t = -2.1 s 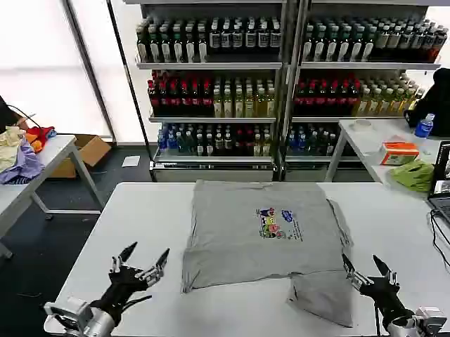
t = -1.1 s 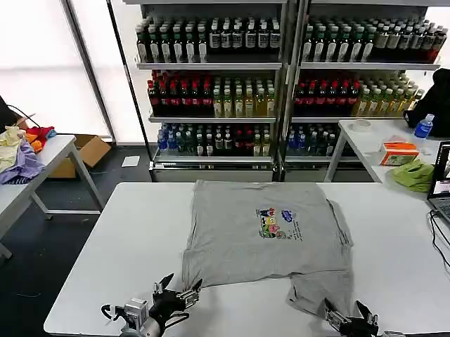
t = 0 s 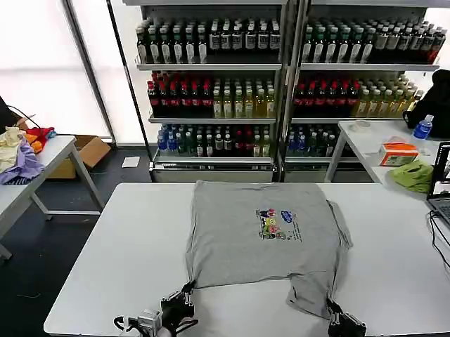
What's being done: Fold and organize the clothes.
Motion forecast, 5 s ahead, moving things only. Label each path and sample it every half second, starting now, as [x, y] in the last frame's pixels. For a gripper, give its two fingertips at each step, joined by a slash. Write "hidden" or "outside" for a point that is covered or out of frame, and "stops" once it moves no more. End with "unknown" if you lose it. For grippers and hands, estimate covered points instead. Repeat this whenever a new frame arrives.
grey printed shirt: [266, 241] [263, 246] [259, 245] [256, 240] [254, 226] [253, 225] [253, 225] [253, 225] [253, 226] [253, 228] [249, 241]
robot's left gripper: [194, 283]/[194, 283] [186, 283]/[186, 283] [171, 291]/[172, 291] [174, 269]/[174, 269] [178, 234]/[178, 234] [171, 221]/[192, 223] [164, 229]/[185, 231] [172, 245]/[194, 247] [185, 251]/[185, 251] [182, 254]/[182, 254] [169, 268]/[170, 268]
robot's right gripper: [327, 307]/[327, 307] [329, 313]/[329, 313] [321, 302]/[321, 302] [324, 257]/[324, 257] [327, 226]/[327, 226] [300, 215]/[323, 213] [312, 222]/[336, 221] [328, 247]/[328, 247] [325, 256]/[325, 256] [321, 258]/[321, 258] [321, 270]/[321, 270]

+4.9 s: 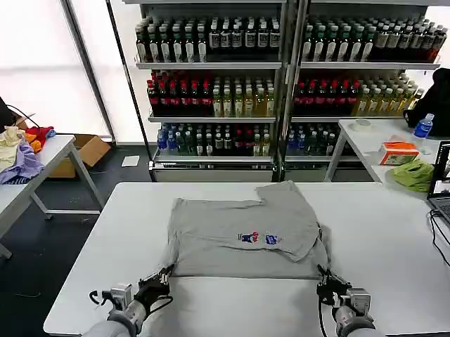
grey printed shirt: [250, 236] [242, 260] [240, 263] [240, 263] [240, 263] [240, 263] [239, 263] [238, 262] [238, 261] [237, 263] [238, 281]
robot's left gripper: [173, 263]/[173, 263] [141, 291]/[165, 294] [120, 289]/[148, 292] [131, 246]/[154, 251] [150, 219]/[169, 224] [163, 222]/[175, 225] [172, 227]/[172, 227] [170, 228]/[170, 228] [165, 218]/[165, 218] [159, 216]/[159, 216] [149, 249]/[162, 254]
robot's right gripper: [321, 266]/[321, 266] [308, 292]/[334, 289] [313, 269]/[340, 266] [295, 217]/[316, 214] [279, 200]/[298, 197] [281, 204]/[281, 204] [278, 208]/[278, 208] [276, 208]/[276, 208] [281, 197]/[281, 197] [291, 209]/[291, 209] [302, 252]/[306, 252]

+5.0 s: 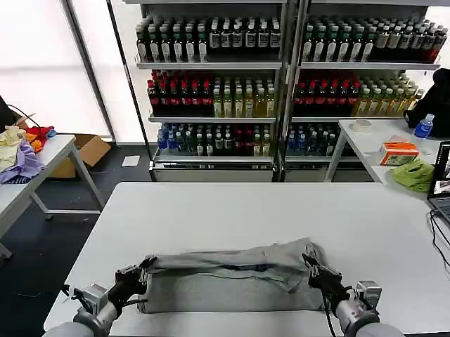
grey printed shirt: [238, 281] [238, 280] [238, 280] [222, 280] [206, 279] [190, 279] [186, 276] [181, 274] [183, 275] stops
robot's left gripper: [149, 249]/[162, 254] [132, 267]/[157, 276] [127, 266]/[154, 267] [149, 275]/[153, 275] [158, 281]/[158, 281] [117, 267]/[117, 267] [69, 232]/[69, 232] [153, 235]/[153, 235] [189, 255]/[213, 258] [177, 238]/[201, 240] [113, 246]/[138, 244]
robot's right gripper: [302, 252]/[306, 252] [304, 259]/[329, 258] [311, 250]/[337, 249] [313, 249]/[339, 248] [314, 247]/[339, 246] [315, 245]/[340, 245] [314, 247]/[339, 247] [313, 251]/[339, 251] [310, 253]/[335, 252] [305, 254]/[330, 253] [304, 254]/[328, 253]

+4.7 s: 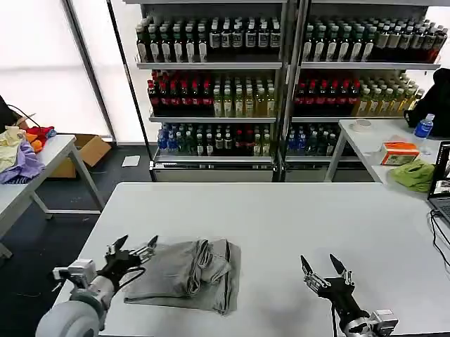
grey printed shirt: [184, 275] [188, 276] [191, 276] [166, 273] [133, 268] [106, 260] [93, 252] [117, 256] [142, 261] [163, 265] [174, 264]
robot's left gripper: [142, 232]/[167, 233] [113, 256]/[138, 254] [139, 265]/[143, 264] [153, 270]/[154, 270] [139, 264]/[139, 263] [46, 227]/[47, 227] [94, 223]/[95, 223] [186, 243]/[210, 244] [194, 223]/[218, 222] [126, 201]/[151, 197] [110, 200]/[136, 194]
robot's right gripper: [303, 255]/[328, 254] [305, 254]/[330, 253] [307, 254]/[332, 254] [305, 254]/[330, 254] [307, 250]/[331, 250] [303, 249]/[327, 248] [309, 247]/[333, 248] [302, 251]/[326, 251] [247, 245]/[268, 246] [194, 256]/[194, 256] [203, 257]/[203, 257]

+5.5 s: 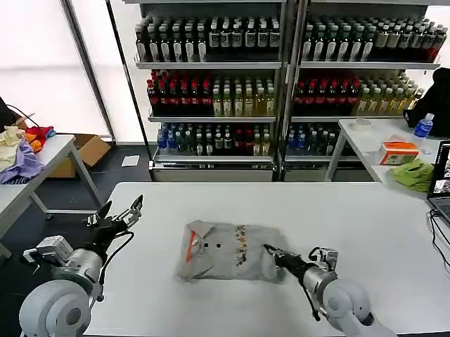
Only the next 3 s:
grey printed shirt: [232, 252] [241, 250] [250, 249] stops
robot's left gripper: [111, 200]/[137, 195] [117, 201]/[143, 197] [117, 204]/[143, 199] [117, 208]/[142, 204] [120, 208]/[146, 205] [128, 214]/[154, 214] [134, 220]/[161, 225]
robot's right gripper: [258, 247]/[258, 247] [283, 226]/[304, 224] [269, 216]/[291, 211] [251, 232]/[272, 229] [286, 206]/[311, 205] [345, 221]/[372, 222] [360, 240]/[388, 241]

